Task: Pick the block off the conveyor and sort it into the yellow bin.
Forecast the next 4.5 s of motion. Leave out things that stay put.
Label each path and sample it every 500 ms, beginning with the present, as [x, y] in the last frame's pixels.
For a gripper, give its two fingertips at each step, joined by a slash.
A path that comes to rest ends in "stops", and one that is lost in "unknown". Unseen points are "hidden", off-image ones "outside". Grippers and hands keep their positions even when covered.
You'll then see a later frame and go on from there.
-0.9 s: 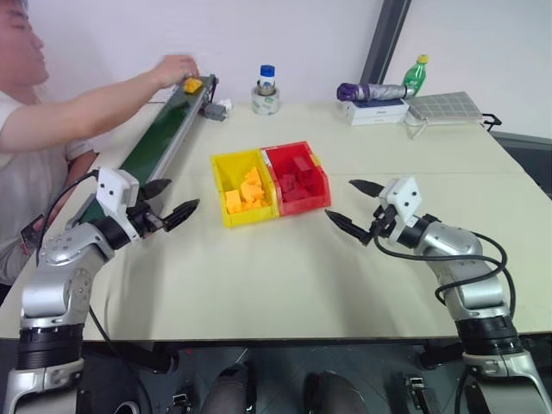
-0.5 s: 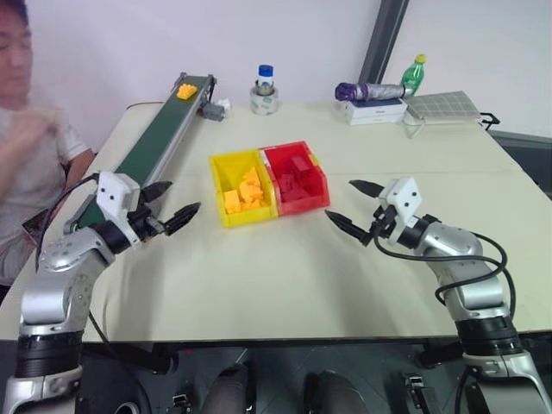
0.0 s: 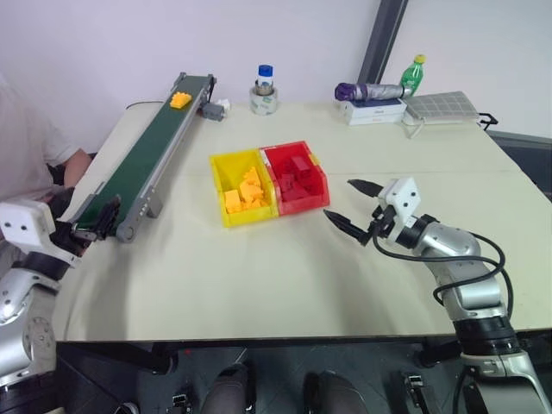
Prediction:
yellow toy block: [180, 100] [174, 109] [167, 119] [159, 130] [149, 143] [141, 156] [133, 168] [142, 159] [225, 167] [235, 181]
left gripper: [74, 187]/[118, 196] [93, 195]/[103, 198] [93, 196]/[103, 199] [94, 188]/[111, 189] [96, 154]/[128, 158] [112, 155]/[144, 161] [116, 163]/[140, 166] [132, 151]/[150, 153] [216, 153]/[236, 155] [218, 150]/[250, 152]

